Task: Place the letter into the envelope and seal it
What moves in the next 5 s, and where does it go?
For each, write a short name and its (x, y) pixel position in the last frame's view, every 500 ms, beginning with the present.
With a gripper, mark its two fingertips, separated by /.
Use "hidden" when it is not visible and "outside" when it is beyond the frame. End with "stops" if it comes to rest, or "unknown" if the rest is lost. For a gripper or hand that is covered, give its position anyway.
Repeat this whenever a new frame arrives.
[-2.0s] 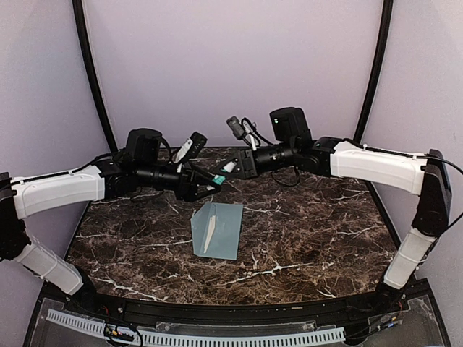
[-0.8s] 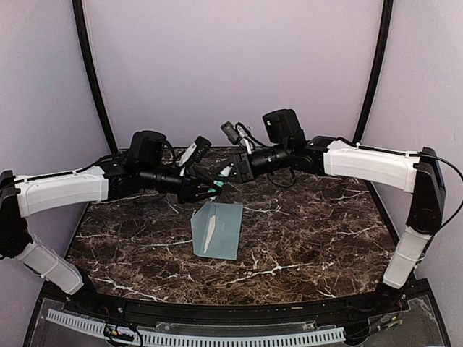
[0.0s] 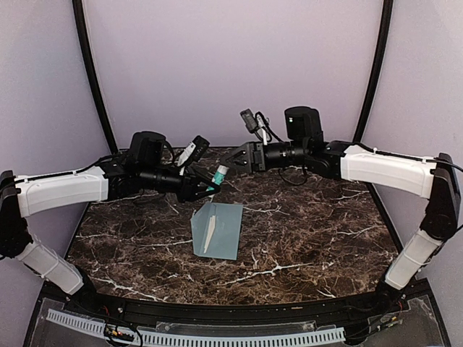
green and white glue stick: (217, 179) (216, 181) (216, 180) (212, 177) (206, 173) (200, 170) (173, 147) (162, 138) stops
small white cap: hidden (226, 168) (226, 167) (231, 162) (238, 157) (245, 151) (252, 166) hidden hidden hidden hidden
robot's left gripper: (216, 186)/(219, 190) (216, 186)/(218, 189) (216, 186)/(218, 189) (216, 185)/(218, 189) (216, 185)/(219, 189) (214, 188)/(217, 192) (164, 141)/(168, 142) (164, 145)/(167, 146) stops
robot's right gripper: (221, 162)/(228, 162) (217, 170)/(223, 170) (218, 168)/(221, 169) (220, 167)/(222, 167) (223, 165)/(225, 166) (234, 149)/(237, 149) (250, 162)/(255, 162) (254, 186)/(259, 185) (252, 186)/(257, 185) (252, 186)/(257, 186) (250, 190)/(260, 188)

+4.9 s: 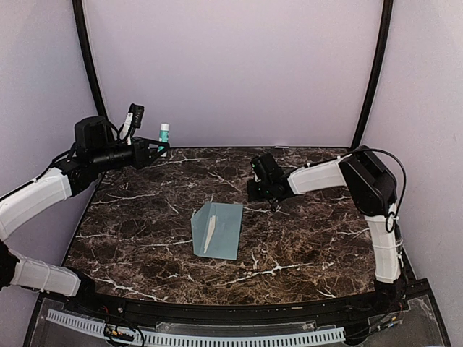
green and white glue stick: (163, 140) (162, 141) (179, 136) (216, 140) (224, 136) (226, 138) (230, 146) (233, 154) (234, 155) stops
robot's left gripper: (165, 145)/(168, 146) (163, 146)/(167, 147) (177, 138)/(179, 140) (224, 151)/(225, 153) (227, 136)/(227, 138) (231, 149)/(232, 151) (235, 157)/(235, 159) (237, 161)/(237, 163) (237, 162)/(238, 165) (235, 168)/(241, 174) (238, 168)/(242, 173)
robot's right gripper: (250, 189)/(260, 188) (248, 188)/(264, 186) (250, 142)/(267, 142) (248, 137)/(252, 134) (233, 157)/(235, 154) (234, 153)/(237, 149) (232, 144)/(235, 141) (231, 144)/(234, 142) (230, 146)/(231, 144) (233, 144)/(236, 143) (235, 144)/(238, 143)

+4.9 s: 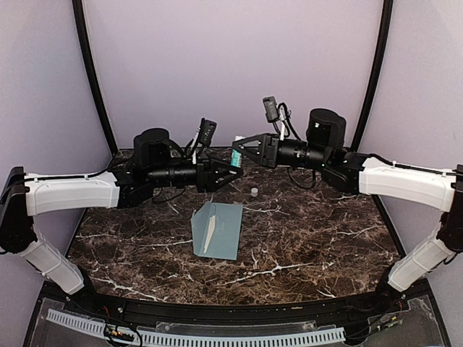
green and white glue stick: (237, 156) (241, 155) (245, 154) (245, 155) (245, 155) (244, 156) (243, 157) (247, 153) (252, 150) (253, 149) (249, 152)
robot's left gripper: (237, 168)/(242, 173) (242, 174)/(242, 178) (244, 174)/(243, 177) (245, 173)/(243, 176) (245, 173)/(244, 175) (245, 174)/(246, 176) (239, 173)/(242, 174) (234, 175)/(240, 177) (231, 164)/(234, 166) (247, 171)/(246, 174) (251, 169)/(249, 171)
robot's right gripper: (234, 145)/(237, 144) (242, 141)/(242, 140) (243, 143)/(242, 142) (243, 144)/(242, 143) (242, 143)/(242, 142) (242, 145)/(243, 145) (237, 148)/(242, 148) (235, 150)/(241, 150) (258, 142)/(261, 142) (249, 138)/(249, 138) (246, 141)/(246, 140)

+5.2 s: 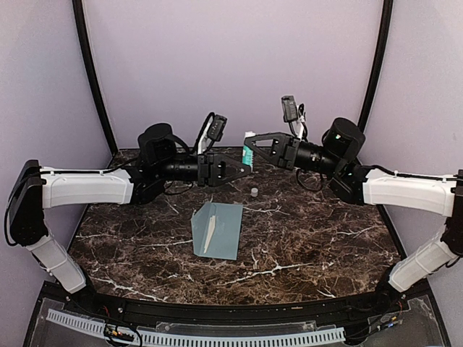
green and white glue stick: (248, 153) (244, 155) (237, 160) (234, 163) (247, 154) (248, 153) (242, 154) (239, 154) (239, 154) (239, 156) (238, 158)
robot's left gripper: (251, 170)/(250, 171) (246, 171)/(248, 172) (233, 174)/(238, 175) (226, 175)/(240, 178) (231, 169)/(241, 173) (243, 168)/(246, 171) (244, 168)/(245, 171) (246, 170)/(246, 172) (245, 172)/(246, 173) (245, 172)/(246, 173) (239, 172)/(243, 174)
robot's right gripper: (245, 141)/(246, 140) (240, 144)/(243, 144) (228, 150)/(234, 150) (232, 153)/(238, 154) (256, 143)/(259, 144) (244, 143)/(244, 142) (237, 146)/(237, 145) (237, 143)/(238, 143) (238, 143)/(239, 142) (238, 143)/(239, 142) (231, 147)/(236, 146)

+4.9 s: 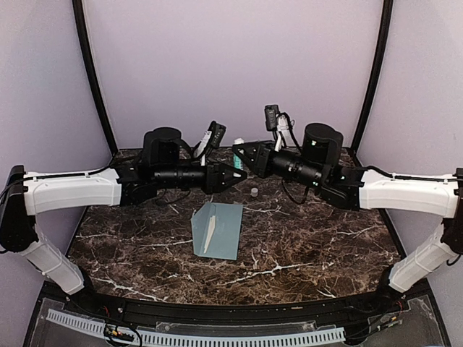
green and white glue stick: (238, 158) (236, 158) (234, 158) (232, 158) (234, 161) (233, 160) (227, 156) (223, 158) (225, 156) (230, 156) (238, 159)
robot's left gripper: (242, 174)/(245, 176) (232, 177)/(237, 178) (228, 173)/(233, 174) (237, 176)/(238, 178) (238, 180)/(238, 183) (237, 177)/(239, 180) (227, 171)/(232, 173) (224, 173)/(229, 176) (221, 168)/(225, 169) (236, 175)/(236, 178) (242, 180)/(242, 184)
robot's right gripper: (233, 148)/(237, 147) (227, 153)/(233, 153) (244, 134)/(261, 134) (244, 153)/(248, 148) (231, 159)/(231, 155) (229, 155)/(230, 154) (218, 150)/(223, 150) (213, 153)/(225, 152) (249, 136)/(267, 136) (238, 154)/(241, 149) (231, 156)/(231, 153)

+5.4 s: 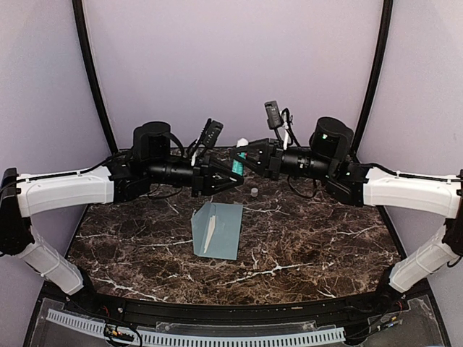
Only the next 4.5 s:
green and white glue stick: (239, 160) (229, 160) (234, 161) (226, 155) (230, 157) (233, 157) (230, 156) (219, 156) (216, 156) (206, 147)
robot's left gripper: (242, 177)/(243, 180) (230, 175)/(235, 178) (233, 174)/(238, 177) (232, 173)/(235, 176) (237, 175)/(237, 178) (237, 176)/(238, 180) (234, 172)/(236, 175) (216, 170)/(221, 173) (213, 170)/(218, 173) (209, 162)/(213, 164)
robot's right gripper: (230, 153)/(232, 151) (220, 153)/(226, 152) (223, 152)/(242, 149) (250, 148)/(261, 146) (237, 162)/(238, 158) (228, 162)/(228, 160) (225, 160)/(227, 158) (211, 160)/(216, 159) (209, 159)/(215, 159) (233, 142)/(251, 141)

